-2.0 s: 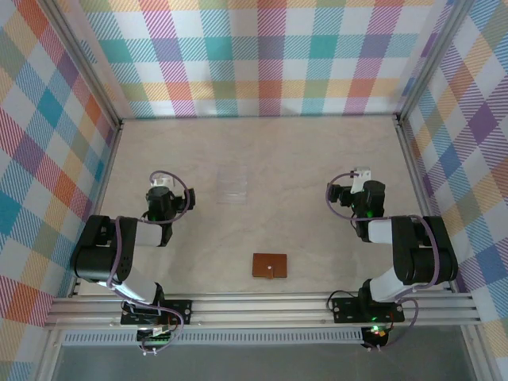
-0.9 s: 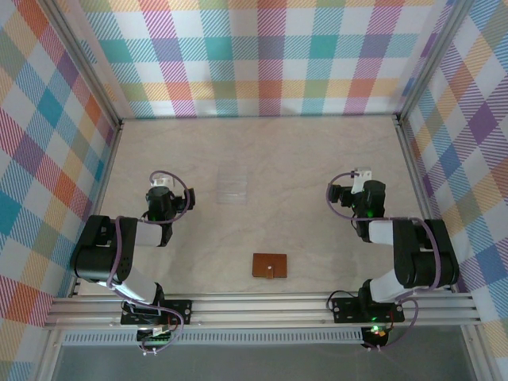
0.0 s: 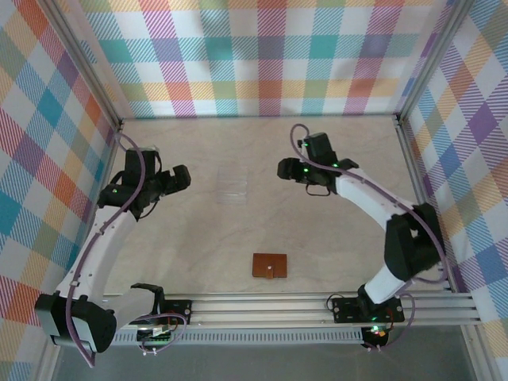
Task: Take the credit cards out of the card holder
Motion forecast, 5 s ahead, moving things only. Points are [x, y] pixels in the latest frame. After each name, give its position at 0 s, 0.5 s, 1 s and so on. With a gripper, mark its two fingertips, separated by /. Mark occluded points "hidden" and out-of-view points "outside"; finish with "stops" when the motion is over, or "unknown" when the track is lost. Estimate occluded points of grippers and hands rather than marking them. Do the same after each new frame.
clear acrylic card stand: [233, 184] [233, 184] [233, 184] [233, 184] [245, 190] [261, 191] [267, 191] stops
robot's left gripper: [154, 184]/[183, 175] [154, 205]/[183, 197] [153, 206]/[182, 197] [153, 206]/[182, 197] [153, 206]/[182, 197] [152, 206]/[182, 197] [159, 206]/[187, 198] [191, 211]/[217, 208] [195, 209]/[221, 204] stops
robot's right gripper: [281, 170]/[297, 173] [252, 169]/[260, 170] [244, 169]/[251, 170] [247, 171]/[249, 171] [260, 173]/[260, 173] [280, 176]/[281, 176] [276, 169]/[287, 169] [267, 225]/[280, 223] [257, 283]/[274, 280] [255, 285]/[279, 282] [253, 260]/[278, 260]

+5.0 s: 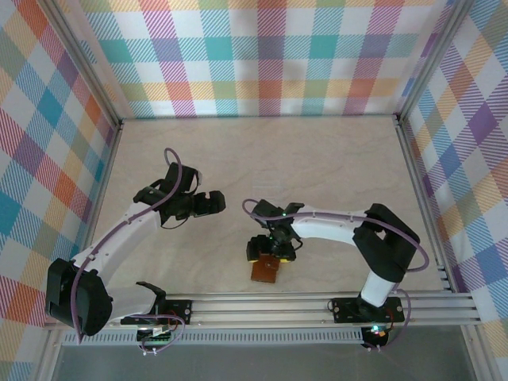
brown leather card holder: [266, 266] [265, 265] [257, 253] [246, 237] stops
robot's left gripper: [195, 210]/[221, 204] [193, 211]/[219, 205] [189, 216]/[215, 210] [186, 224]/[210, 217] [215, 225]/[221, 223] [241, 214]/[242, 214] [244, 220]/[244, 220] stops
robot's right gripper: [253, 260]/[278, 260] [252, 259]/[278, 258] [247, 246]/[266, 246] [235, 229]/[257, 228] [254, 227]/[271, 222] [259, 233]/[263, 222] [256, 238]/[256, 228] [247, 239]/[246, 230] [247, 238]/[245, 229] [249, 241]/[248, 235] [250, 243]/[248, 233]

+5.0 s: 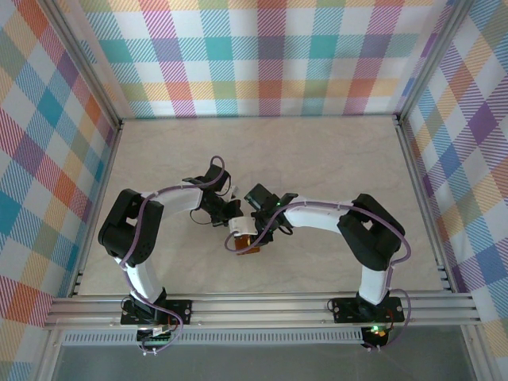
robot's left gripper: [241, 223]/[241, 223] [241, 224]/[241, 224] [240, 224]/[240, 224] [240, 221]/[240, 221] [226, 207]/[230, 207] [215, 223]/[223, 222] [221, 228]/[233, 227] [234, 231]/[255, 232] [232, 232]/[256, 235] [232, 231]/[252, 233] [227, 225]/[242, 227]
robot's right gripper: [250, 243]/[249, 233] [250, 240]/[249, 237] [254, 239]/[254, 238] [256, 237]/[262, 228] [248, 237]/[264, 235] [243, 236]/[260, 235] [264, 240]/[267, 240] [267, 244]/[268, 244] stops

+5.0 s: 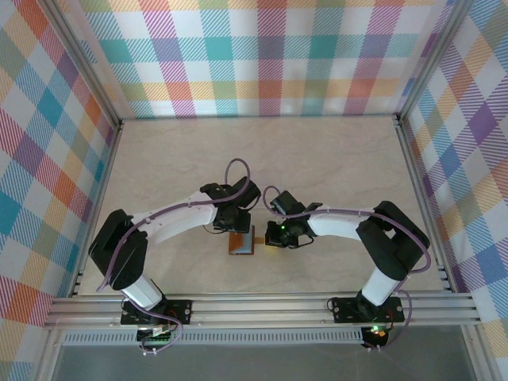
brown leather card holder: [241, 239] [242, 239] [243, 238] [238, 237] [240, 237] [244, 237] [249, 237] [248, 237] [248, 237] [252, 238] [253, 239]
robot's left gripper: [227, 225]/[242, 227] [214, 230]/[221, 230] [217, 236]/[222, 236] [210, 231]/[216, 230] [222, 232]/[228, 231] [232, 235]/[237, 234] [234, 234]/[241, 233] [232, 231]/[240, 231] [231, 231]/[237, 230] [228, 237]/[231, 236] [227, 242]/[229, 242]
robot's right gripper: [268, 243]/[268, 243] [272, 241]/[272, 241] [266, 230]/[266, 230] [249, 229]/[249, 229] [254, 231]/[254, 231] [281, 237]/[282, 237] [284, 242]/[291, 241] [275, 224]/[286, 224] [244, 225]/[252, 226] [258, 240]/[264, 241] [265, 241]/[268, 241]

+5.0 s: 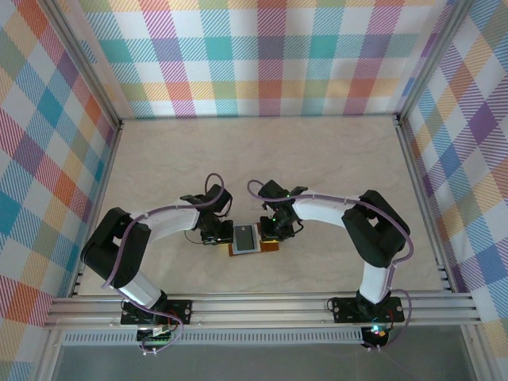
black credit card: [245, 238] [244, 238] [244, 238] [245, 238] [246, 238] [248, 237] [248, 238] [248, 238] [248, 238] [252, 237] [259, 230]
robot's left gripper: [227, 242]/[229, 242] [227, 228]/[231, 227] [231, 234]/[235, 233] [230, 237]/[233, 237] [230, 237]/[232, 237] [227, 237]/[230, 237] [233, 235]/[237, 234] stops
robot's right gripper: [265, 241]/[268, 241] [265, 239]/[270, 239] [252, 233]/[256, 234] [246, 232]/[251, 233] [247, 236]/[254, 237] [250, 232]/[257, 233] [251, 232]/[258, 234] [252, 236]/[256, 238] [250, 237]/[252, 238] [258, 236]/[259, 237] [265, 235]/[266, 236]

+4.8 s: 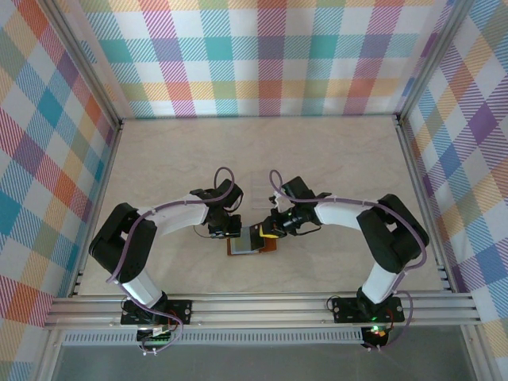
black credit card: [257, 237] [262, 221] [266, 205] [270, 192] [269, 194] [269, 199] stops
robot's left gripper: [233, 236]/[236, 235] [230, 227]/[234, 227] [221, 234]/[225, 233] [222, 237]/[225, 237] [222, 237]/[226, 236] [221, 235]/[225, 235] [221, 234]/[225, 234] [220, 232]/[224, 231] stops
robot's right gripper: [261, 234]/[262, 234] [268, 229]/[268, 229] [272, 206]/[273, 205] [273, 188]/[273, 187] [271, 189]/[271, 189] [272, 198]/[272, 197] [269, 197]/[269, 190] [260, 183]/[261, 173] [266, 198]/[268, 185] [262, 189]/[265, 174] [263, 191]/[266, 176]

